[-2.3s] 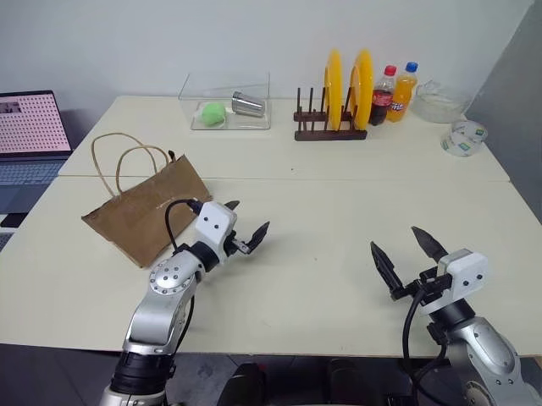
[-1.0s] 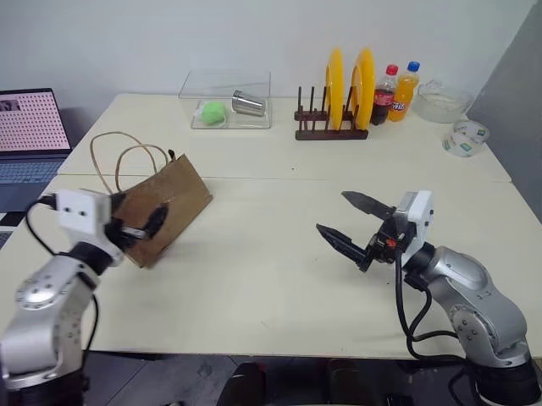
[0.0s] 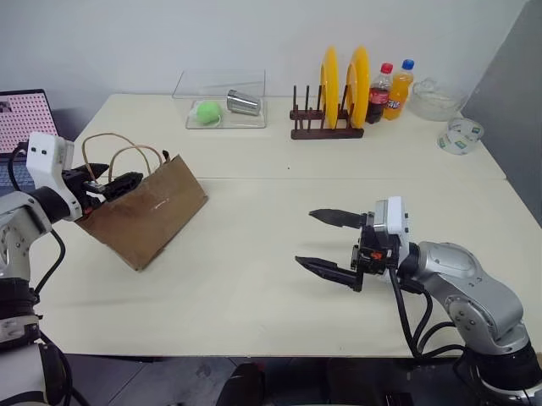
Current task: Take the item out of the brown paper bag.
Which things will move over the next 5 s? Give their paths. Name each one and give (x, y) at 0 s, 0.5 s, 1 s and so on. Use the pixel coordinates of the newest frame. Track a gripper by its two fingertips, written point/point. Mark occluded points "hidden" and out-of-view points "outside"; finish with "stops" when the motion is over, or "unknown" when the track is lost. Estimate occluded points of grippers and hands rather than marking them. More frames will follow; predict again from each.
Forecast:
brown paper bag: (146, 207) (145, 207) (155, 197) (211, 170) (291, 175) (313, 183) (312, 177) (307, 175) (301, 181) (299, 182) (297, 182)
left gripper: (109, 166)/(142, 175) (120, 150)/(135, 156) (149, 125)/(151, 129) (215, 92)/(217, 96) (308, 99)/(310, 103) (342, 117)/(343, 121) (341, 110)/(342, 115) (333, 110)/(334, 114) (323, 113)/(329, 130) (282, 115)/(294, 140) (260, 156)/(277, 184)
right gripper: (295, 257)/(308, 213) (297, 259)/(311, 214) (306, 254)/(323, 212) (324, 246)/(350, 211) (342, 256)/(375, 231) (350, 256)/(388, 235) (350, 248)/(389, 229) (348, 240)/(387, 222) (340, 227)/(379, 202) (335, 234)/(372, 207) (349, 174)/(371, 158)

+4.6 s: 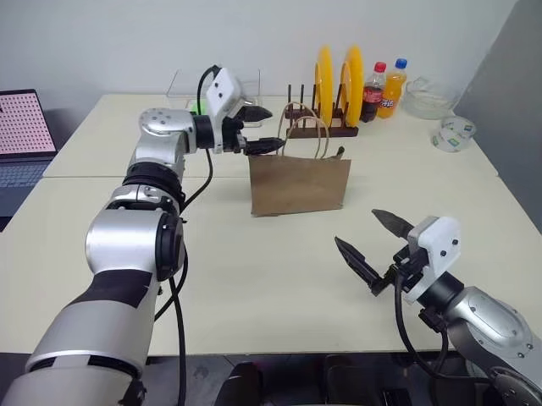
brown paper bag: (299, 182) (297, 182) (294, 192) (298, 216) (303, 235) (311, 234) (312, 233) (314, 231) (315, 218) (316, 206) (316, 198)
left gripper: (273, 115)/(285, 142) (256, 166)/(275, 195) (251, 200)/(268, 231) (245, 216)/(254, 253) (250, 230)/(249, 274) (289, 247)/(277, 294) (321, 255)/(306, 292) (329, 248)/(325, 257) (335, 221)/(333, 225) (340, 184)/(339, 189) (328, 146)/(327, 151)
right gripper: (335, 237)/(371, 210) (353, 159)/(371, 145) (345, 137)/(349, 133) (326, 181)/(328, 177) (315, 222)/(317, 208) (336, 301)/(343, 256) (341, 331)/(357, 291) (341, 331)/(359, 291) (321, 310)/(338, 273) (321, 289)/(326, 278) (324, 282)/(326, 277)

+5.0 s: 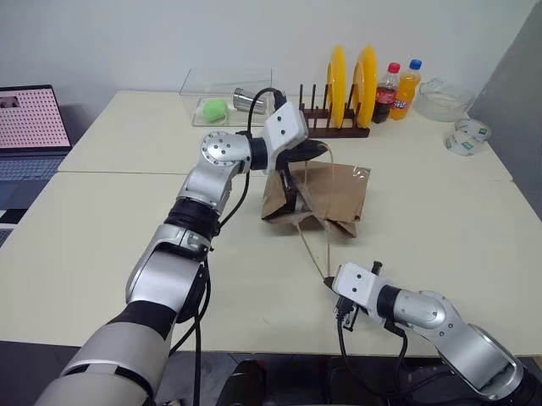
brown paper bag: (316, 198) (317, 193) (312, 182) (310, 189) (307, 195) (305, 194) (301, 196) (297, 194) (295, 187) (293, 179) (303, 179)
white jar with blue label: (317, 201) (318, 199) (317, 196) (314, 197) (312, 199) (309, 198) (306, 201) (303, 200) (293, 176) (282, 146) (349, 77)
left gripper: (328, 146)/(327, 151) (324, 129)/(324, 133) (313, 75)/(314, 79) (319, 97)/(319, 101) (324, 119)/(324, 124) (323, 112)/(323, 117) (321, 108)/(321, 112) (318, 102)/(318, 106) (311, 98)/(311, 102) (302, 94)/(303, 98) (301, 93)/(301, 97)
right gripper: (324, 282)/(326, 277) (329, 277)/(332, 272) (330, 277)/(333, 272) (323, 259)/(335, 239) (315, 242)/(338, 206) (304, 220)/(319, 187) (303, 216)/(310, 189) (301, 211)/(307, 189) (290, 196)/(302, 168) (277, 178)/(296, 141) (330, 97)/(359, 76)

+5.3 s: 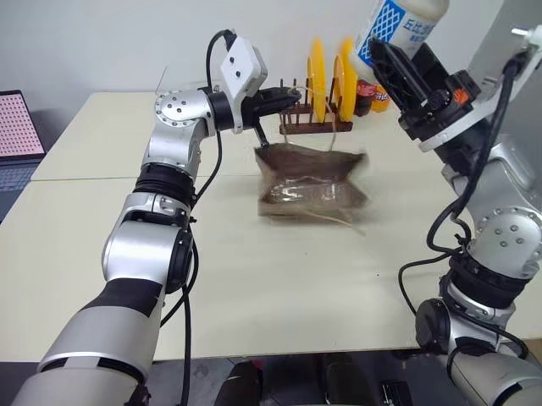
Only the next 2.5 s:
brown paper bag: (311, 180) (300, 173) (296, 173) stops
white jar with blue label: (401, 30) (404, 116) (406, 217) (403, 219) stops
left gripper: (301, 93)/(301, 97) (299, 93)/(299, 98) (297, 94)/(297, 98) (299, 93)/(299, 98) (287, 87)/(294, 104) (274, 81)/(288, 112)
right gripper: (372, 39)/(406, 32) (387, 127)/(410, 115) (403, 231)/(413, 210) (395, 228)/(418, 197) (364, 218)/(398, 186) (336, 211)/(375, 181)

